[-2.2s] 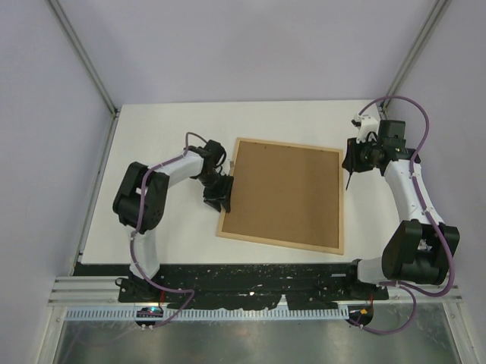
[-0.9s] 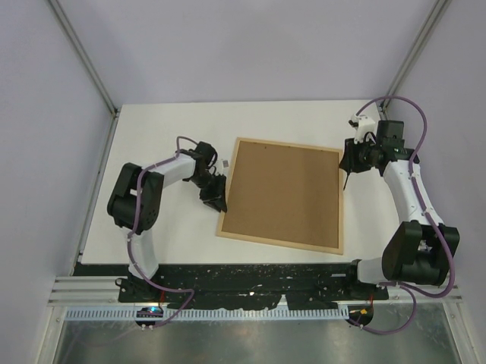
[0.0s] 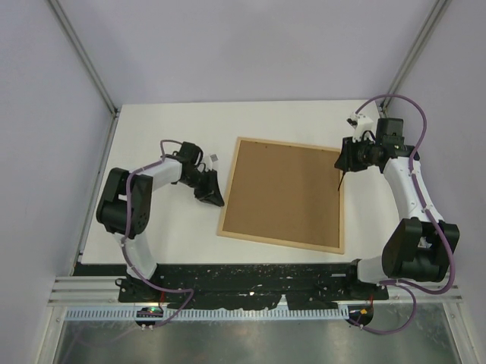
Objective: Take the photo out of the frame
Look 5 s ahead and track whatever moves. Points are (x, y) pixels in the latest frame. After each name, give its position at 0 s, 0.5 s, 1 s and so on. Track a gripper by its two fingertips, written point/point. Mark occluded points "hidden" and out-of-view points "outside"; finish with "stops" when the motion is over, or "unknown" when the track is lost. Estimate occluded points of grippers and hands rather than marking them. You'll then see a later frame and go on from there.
red-handled screwdriver: (345, 171) (365, 170) (368, 180) (366, 183) (361, 183) stops
robot's left gripper: (221, 204)/(223, 203) (203, 195)/(217, 193) (174, 183)/(193, 183) (161, 188)/(179, 188) (160, 188)/(179, 189) (157, 187)/(177, 191) (152, 187)/(174, 193) (151, 187)/(173, 193) (152, 186)/(174, 193) (158, 183)/(177, 196) (162, 184)/(180, 205)
robot's right gripper: (336, 166)/(341, 165) (356, 166)/(362, 165) (361, 180)/(366, 179) (356, 179)/(366, 178) (352, 177)/(368, 175) (308, 175)/(323, 157) (255, 237)/(256, 214) (253, 253)/(253, 231) (252, 241)/(252, 229) (253, 240)/(253, 237) (256, 239)/(256, 236)

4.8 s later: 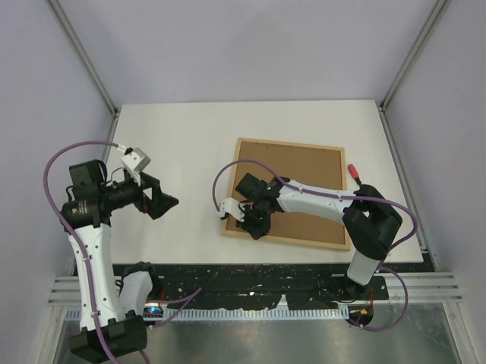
wooden picture frame: (289, 192) (289, 194) (286, 187) (286, 185) (286, 184) (290, 184) (299, 182) (302, 176) (305, 171) (306, 166) (303, 146)
brown backing board: (289, 192) (289, 194) (286, 186) (286, 184) (286, 183) (290, 183) (299, 181) (302, 175) (305, 170) (306, 166) hidden
red-handled screwdriver: (360, 184) (360, 184) (360, 184) (360, 184) (360, 184) (361, 184) (367, 184) (369, 184) (370, 184) (370, 184) hidden
robot's left gripper: (160, 182)/(178, 199) (169, 195)/(185, 222) (169, 191)/(178, 219) (204, 217)/(199, 240) (221, 205)/(214, 227) (230, 199)/(225, 211) (238, 195)/(237, 200) (241, 187)/(240, 193) (245, 182)/(244, 189) (246, 181)/(245, 187) (207, 142)/(211, 173)
robot's right gripper: (255, 237)/(255, 235) (255, 239)/(255, 236) (250, 226)/(250, 224) (247, 219)/(247, 217) (246, 217)/(247, 215) (250, 220)/(250, 217) (263, 217)/(265, 200) (297, 212)/(303, 185) (304, 206)/(308, 181) (305, 194)/(306, 179) (298, 174)/(299, 168)

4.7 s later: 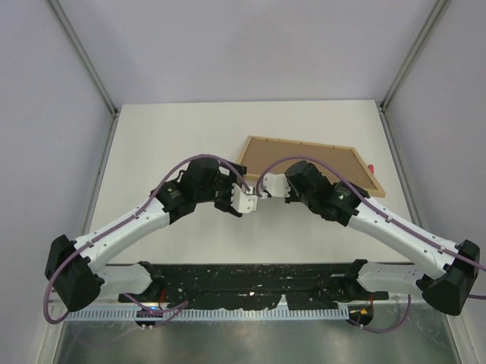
wooden picture frame: (306, 164) (299, 129) (292, 94) (248, 104) (265, 163) (272, 174) (277, 173) (281, 177) stops
sunset landscape photo: hidden hidden hidden (241, 113) (258, 166) (268, 175) (275, 174) (280, 177) stops
clear sheet with cream border: hidden hidden (291, 94) (247, 106) (264, 164) (272, 174) (277, 174) (281, 178) stops
robot's left gripper: (242, 168)/(239, 195) (147, 140)/(163, 170) (129, 179)/(151, 202) (138, 173)/(161, 193) (148, 176)/(170, 194) (172, 172)/(190, 185) (194, 164)/(213, 170) (205, 160)/(226, 170) (212, 167)/(233, 177) (220, 175)/(235, 182) (226, 177)/(233, 180)
robot's right gripper: (305, 182)/(306, 176) (284, 158)/(286, 152) (284, 102)/(289, 97) (266, 100)/(270, 98) (290, 144)/(293, 145) (311, 162)/(313, 165) (317, 166)/(320, 169) (326, 171)/(337, 175) (331, 171)/(343, 175) (330, 172)/(342, 175) (332, 174)/(337, 175)

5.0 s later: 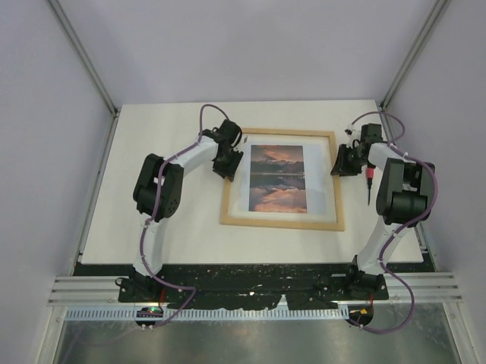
wooden picture frame: (283, 179) (260, 175) (237, 171) (207, 174) (180, 177) (166, 180) (161, 182) (153, 184) (149, 187) stops
robot's left gripper: (226, 178)/(233, 180) (222, 173)/(229, 175) (182, 174)/(189, 176) (140, 183)/(147, 185) (117, 180)/(123, 182) (106, 179)/(112, 180) (105, 179)/(111, 181) (102, 178)/(117, 182) (112, 179)/(129, 184) (137, 148)/(162, 158) (216, 158)/(236, 165)
robot's right gripper: (332, 174)/(337, 175) (332, 159)/(338, 159) (295, 158)/(301, 158) (251, 168)/(256, 166) (227, 173)/(232, 171) (215, 180)/(221, 179) (209, 184)/(219, 180) (204, 187)/(214, 182) (194, 178)/(205, 173) (236, 147)/(251, 139) (316, 168)/(332, 166)

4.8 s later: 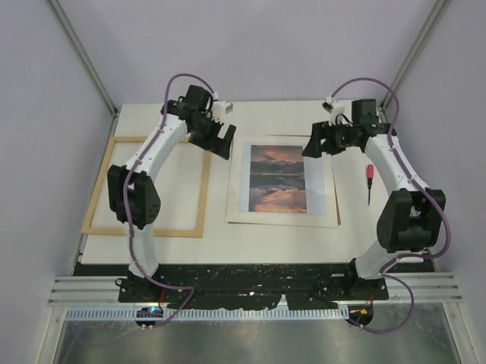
clear sheet with cream border: (282, 180) (282, 180) (282, 180) (282, 179) (283, 177) (287, 170) (291, 165) stops
robot's left gripper: (207, 149)/(228, 157) (221, 170)/(242, 172) (221, 183)/(242, 182) (230, 185)/(250, 181) (234, 184)/(251, 178) (250, 177)/(263, 170) (251, 176)/(263, 168) (259, 165)/(265, 157) (257, 167)/(262, 159) (253, 166)/(259, 160) (251, 161)/(257, 153)
robot's right gripper: (303, 154)/(319, 150) (321, 178)/(336, 178) (321, 184)/(336, 186) (320, 187)/(334, 190) (323, 186)/(334, 191) (322, 187)/(331, 193) (323, 187)/(332, 193) (323, 188)/(332, 194) (324, 188)/(333, 194) (326, 190)/(336, 196) (328, 190)/(338, 196)

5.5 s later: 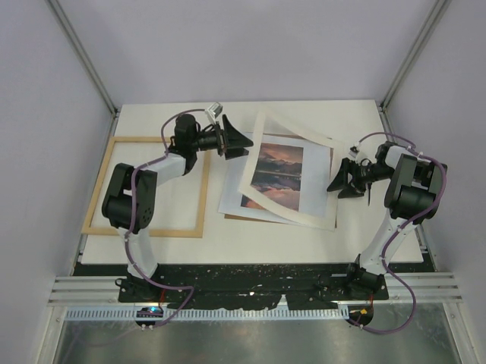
sunset landscape photo: (276, 178) (276, 178) (276, 178) (276, 178) (278, 178) (282, 177) (283, 178) stops
clear sheet with cream border: (291, 168) (284, 178) (284, 179) (284, 179) (285, 179) (285, 178) (286, 177) (290, 175) (293, 168) (287, 151) (260, 106)
robot's left gripper: (249, 152)/(253, 143) (257, 154)/(260, 145) (239, 167)/(253, 163) (224, 175)/(244, 175) (228, 181)/(247, 179) (232, 181)/(250, 178) (233, 182)/(251, 178) (236, 184)/(253, 180) (234, 181)/(250, 177) (231, 169)/(241, 163) (187, 140)/(191, 135)
robot's right gripper: (328, 191)/(338, 197) (328, 190)/(337, 197) (328, 191)/(337, 197) (330, 186)/(342, 192) (331, 174)/(341, 182) (330, 171)/(338, 180) (329, 167)/(331, 175) (328, 178)/(332, 183) (331, 162)/(331, 162) (313, 133)/(313, 133) (267, 96)/(267, 96)

